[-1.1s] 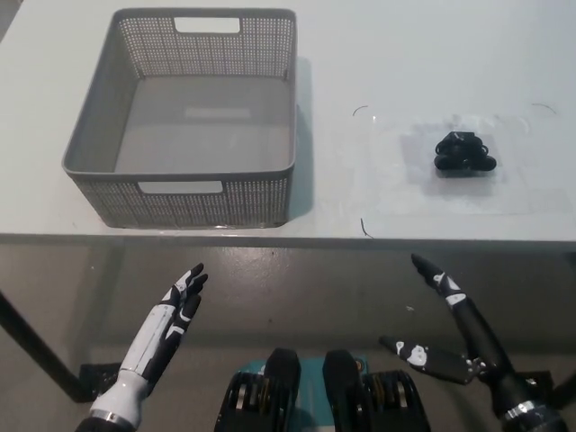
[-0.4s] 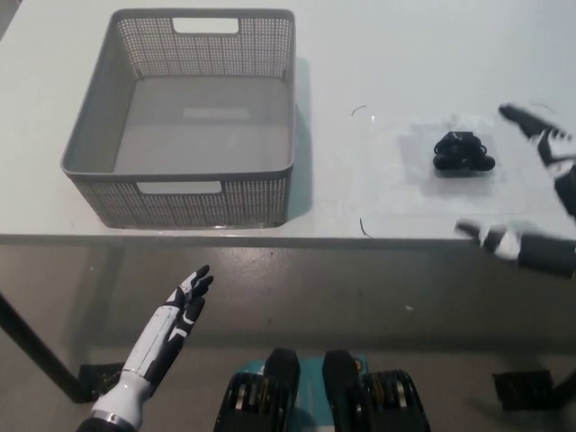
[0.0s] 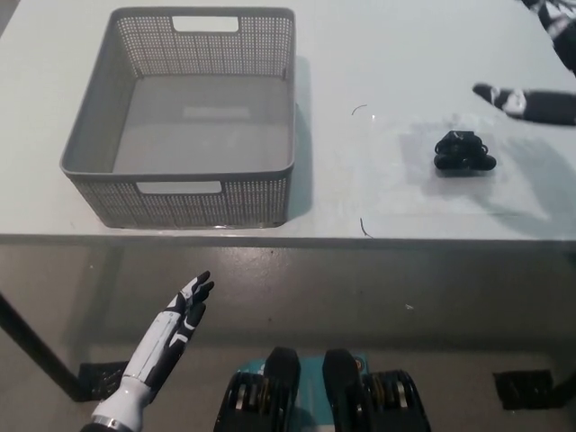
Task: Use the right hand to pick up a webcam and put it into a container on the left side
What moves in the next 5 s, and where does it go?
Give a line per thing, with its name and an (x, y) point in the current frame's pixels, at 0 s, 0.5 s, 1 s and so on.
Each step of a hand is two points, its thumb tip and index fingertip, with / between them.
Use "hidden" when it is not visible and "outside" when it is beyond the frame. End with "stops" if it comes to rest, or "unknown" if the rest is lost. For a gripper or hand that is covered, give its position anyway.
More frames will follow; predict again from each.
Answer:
black webcam: (464, 153) (464, 153) (464, 153) (464, 153) (464, 153) (465, 155) (467, 161) (465, 163) (480, 152) (494, 145) (509, 40)
left robot hand: (203, 304)/(208, 273) (203, 306)/(209, 274) (203, 306)/(210, 275) (203, 307)/(210, 275) (203, 306)/(209, 274) (204, 305)/(209, 273) (204, 302)/(210, 271) (206, 293)/(212, 260) (208, 281)/(215, 249) (209, 279)/(216, 247) (209, 276)/(216, 244)
right robot hand: (474, 88)/(504, 0) (469, 64)/(491, 0) (448, 110)/(471, 51) (427, 131)/(448, 78) (426, 143)/(444, 95) (433, 156)/(451, 110) (435, 168)/(453, 124) (430, 171)/(449, 134) (454, 153)/(455, 139) (472, 138)/(471, 121) (477, 59)/(491, 13)

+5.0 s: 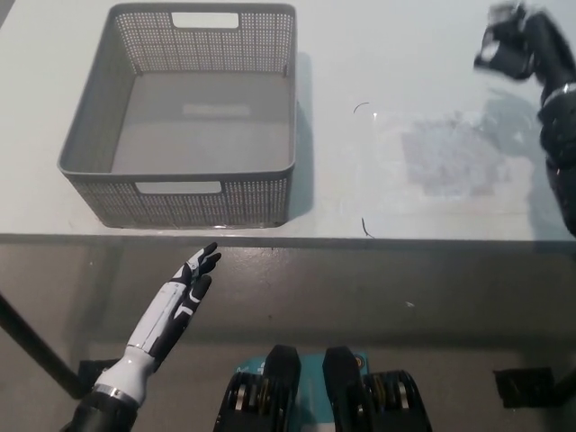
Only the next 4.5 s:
black webcam: (509, 40) hidden hidden (195, 49) (192, 128) (194, 179) (194, 185) stops
left robot hand: (209, 276)/(216, 244) (212, 278)/(219, 245) (219, 293)/(227, 260) (229, 310)/(238, 278) (236, 324)/(245, 290) (239, 328)/(247, 290) (241, 328)/(250, 291) (237, 326)/(247, 293) (235, 328)/(245, 296) (223, 339)/(233, 305)
right robot hand: (477, 59)/(491, 13) outside outside (171, 44)/(167, 31) (154, 101)/(161, 63) (142, 88)/(173, 31) (165, 15)/(209, 5) (305, 48)/(378, 0) (404, 249)/(463, 153) (401, 364)/(440, 281)

